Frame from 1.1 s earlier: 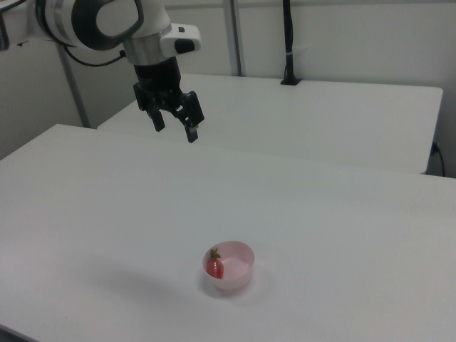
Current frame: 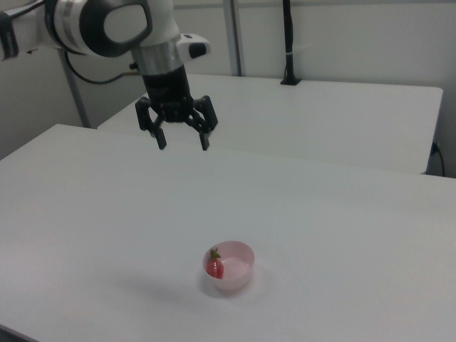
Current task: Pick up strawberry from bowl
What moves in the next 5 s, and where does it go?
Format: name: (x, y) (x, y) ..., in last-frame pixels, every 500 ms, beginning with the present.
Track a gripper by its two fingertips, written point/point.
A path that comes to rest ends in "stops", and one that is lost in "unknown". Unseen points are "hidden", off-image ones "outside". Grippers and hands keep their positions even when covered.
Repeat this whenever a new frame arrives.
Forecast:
red strawberry: (214, 266) (214, 266) (214, 266) (212, 265) (210, 263) (208, 262) (207, 261) (207, 261) (209, 261) (212, 261) (245, 260)
pink bowl: (229, 265) (229, 265) (228, 265) (226, 264) (223, 262) (222, 261) (221, 261) (218, 261) stops
gripper: (205, 148)/(166, 147) (250, 217)/(210, 223) (254, 263)/(219, 264) (248, 266)/(215, 265) (246, 266)/(213, 264) (240, 261)/(207, 258) (228, 257)/(203, 255) (225, 263)/(199, 260) (221, 268)/(203, 266) (221, 265)/(208, 263) (247, 250)/(232, 248)

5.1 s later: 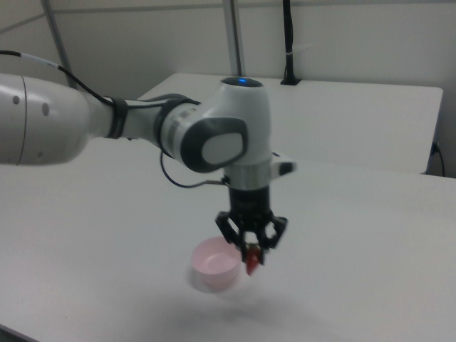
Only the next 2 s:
red strawberry: (252, 259) (294, 286) (327, 309) (331, 313) (336, 316)
gripper: (261, 261)/(245, 259) (319, 290)/(303, 288) (341, 310)/(322, 307) (349, 278)/(305, 268) (237, 177)/(198, 168)

